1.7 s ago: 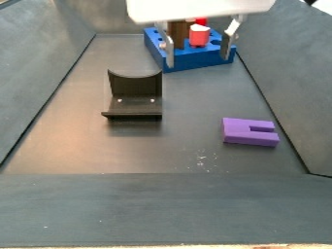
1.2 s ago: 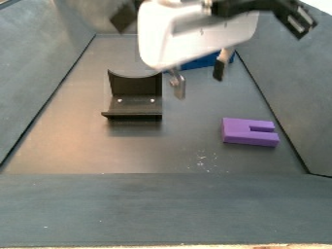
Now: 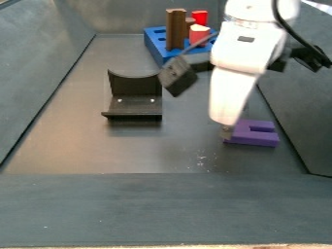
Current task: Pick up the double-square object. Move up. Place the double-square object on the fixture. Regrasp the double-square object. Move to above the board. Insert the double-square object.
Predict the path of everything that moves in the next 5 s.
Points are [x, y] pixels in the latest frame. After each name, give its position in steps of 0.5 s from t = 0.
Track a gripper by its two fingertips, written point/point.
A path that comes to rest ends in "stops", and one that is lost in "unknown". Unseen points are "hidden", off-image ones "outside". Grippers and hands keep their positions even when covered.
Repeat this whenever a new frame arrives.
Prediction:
purple double-square block: [249, 132] [249, 132] [249, 133] [250, 135] [250, 134] [252, 132] [256, 117] [261, 98] [271, 75] [280, 53] [252, 53]
gripper: [230, 136]/[241, 112] [240, 147]/[249, 123] [241, 138]/[245, 127] [242, 139]/[246, 128] [243, 138]/[247, 127] [244, 134]/[248, 123] [248, 119]/[252, 108] [252, 102]/[257, 92] [261, 79]/[265, 69] [272, 56]/[275, 47] [229, 58]/[242, 54]

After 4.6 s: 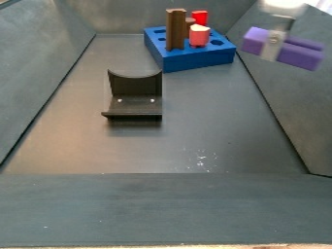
purple double-square block: [282, 48] [245, 54] [212, 58] [187, 56] [159, 35] [145, 27] [133, 23] [135, 38] [136, 68] [134, 83] [134, 88]
gripper: [263, 54]/[269, 46] [224, 59]/[237, 54] [196, 60]/[212, 60] [172, 59]/[190, 61] [145, 31]/[165, 33] [130, 24]/[150, 26] [122, 22]/[142, 23] [126, 38]/[144, 38] [126, 70]/[143, 70] [119, 85]/[149, 85] [111, 69]/[150, 69]

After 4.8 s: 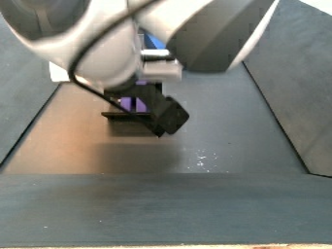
gripper: [113, 79]/[150, 79] [108, 54]/[149, 53] [107, 30]/[149, 28] [109, 7]/[152, 5] [109, 10]/[152, 6] [108, 12]/[152, 7] [109, 9]/[154, 6] [109, 8]/[155, 5] [108, 7]/[155, 3] [112, 26]/[157, 22] [115, 55]/[157, 52]

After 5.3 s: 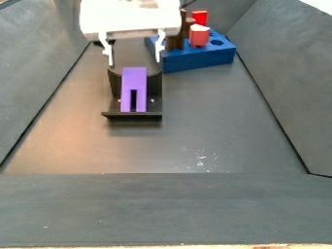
purple double-square block: [134, 88] [134, 88] [133, 84] [123, 69] [115, 42] [118, 6] [150, 0] hidden hidden hidden hidden
gripper: [117, 69]/[157, 66] [118, 85]/[155, 82] [125, 80]/[143, 78] [113, 62]/[134, 61] [100, 29]/[127, 30] outside outside outside outside outside outside

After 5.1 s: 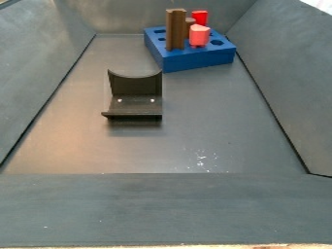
purple double-square block: hidden hidden [160, 1] [163, 8] [167, 16] [168, 20] [168, 21] [168, 21] [168, 21] stops
gripper: outside outside outside [157, 3]/[169, 1] [162, 13]/[174, 11] [161, 17]/[173, 15] [161, 17]/[173, 15] [161, 17]/[173, 15] [163, 17]/[174, 15] [162, 17]/[173, 15] [164, 22]/[175, 20]

